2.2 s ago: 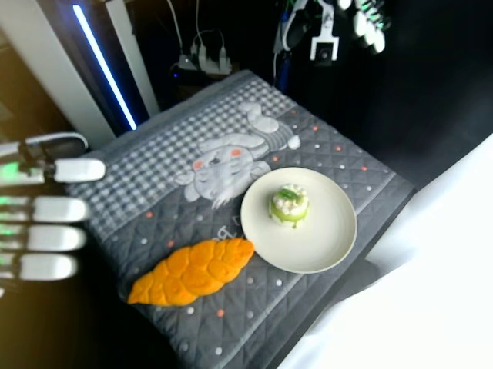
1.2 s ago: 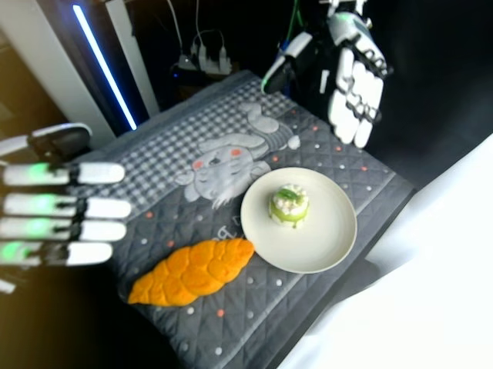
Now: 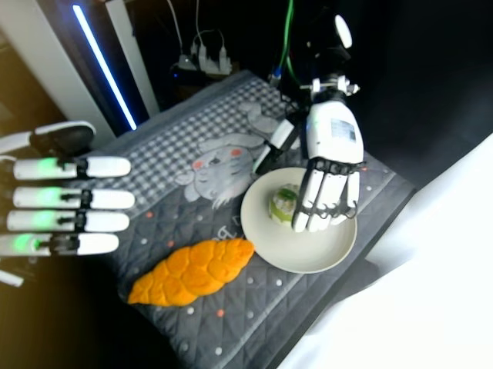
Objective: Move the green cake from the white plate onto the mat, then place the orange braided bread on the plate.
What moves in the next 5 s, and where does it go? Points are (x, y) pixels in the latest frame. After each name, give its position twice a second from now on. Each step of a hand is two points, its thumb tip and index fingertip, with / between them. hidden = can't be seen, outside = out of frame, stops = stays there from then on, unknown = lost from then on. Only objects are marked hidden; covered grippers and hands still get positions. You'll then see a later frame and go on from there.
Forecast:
green cake: (289, 205) (289, 205) (289, 202) (293, 174) (260, 136) (231, 131) (217, 139) (207, 147) stops
left robot hand: (93, 131)/(129, 166) (88, 121)/(127, 167) (84, 116)/(125, 161) (85, 116)/(126, 159) (89, 120)/(124, 162) (90, 121)/(124, 162) (92, 123)/(124, 161) (94, 127)/(122, 160) (131, 141)/(180, 161) (162, 161)/(230, 178) (170, 187)/(244, 220)
right robot hand: (256, 171)/(297, 230) (264, 180)/(298, 233) (269, 187)/(293, 220) (274, 164)/(303, 188) (246, 125)/(257, 151) (217, 121)/(221, 142) (209, 113)/(208, 145) (206, 102)/(198, 150) (233, 92)/(238, 132) (261, 82)/(279, 111) (273, 73)/(295, 96)

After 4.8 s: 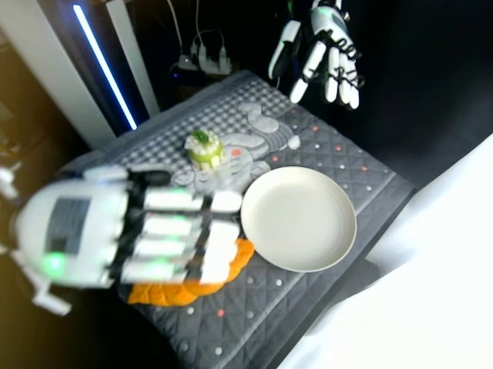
orange braided bread: (191, 272) (191, 272) (191, 272) (191, 272) (187, 267) (179, 241) (173, 179) (169, 162) (174, 186) (194, 189) (229, 181)
white plate: (299, 219) (299, 219) (299, 219) (299, 219) (298, 219) (298, 217) (301, 198) (297, 167) (296, 182) (296, 188) (296, 188)
gray quilted mat: (233, 214) (233, 214) (233, 214) (233, 214) (232, 213) (230, 208) (228, 192) (229, 184) (229, 200) (230, 207) (230, 207)
left robot hand: (169, 178)/(241, 202) (172, 200)/(248, 246) (176, 221)/(247, 284) (179, 233)/(243, 292) (180, 248)/(226, 281) (169, 227)/(220, 256) (166, 166)/(214, 186) (160, 150)/(211, 168) (159, 177)/(210, 197) (179, 175)/(231, 198) (218, 158)/(270, 187)
right robot hand: (272, 77)/(293, 101) (273, 67)/(298, 88) (271, 66)/(294, 88) (270, 65)/(293, 86) (271, 63)/(295, 84) (273, 64)/(297, 84) (273, 62)/(299, 82) (273, 62)/(298, 81) (271, 63)/(296, 83) (269, 67)/(293, 87) (265, 72)/(287, 92)

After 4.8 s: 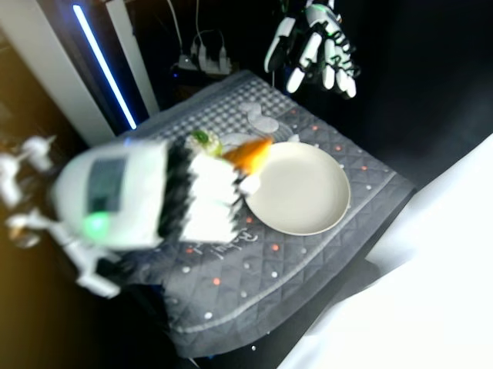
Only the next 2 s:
orange braided bread: (216, 181) (249, 180) (280, 180) (290, 174) (301, 169)
left robot hand: (204, 160)/(257, 185) (239, 156)/(290, 189) (273, 165)/(323, 185) (283, 154)/(335, 165) (293, 143)/(347, 146)
right robot hand: (267, 71)/(290, 91) (261, 73)/(282, 92) (248, 74)/(291, 76) (248, 63)/(303, 59) (249, 53)/(314, 42)

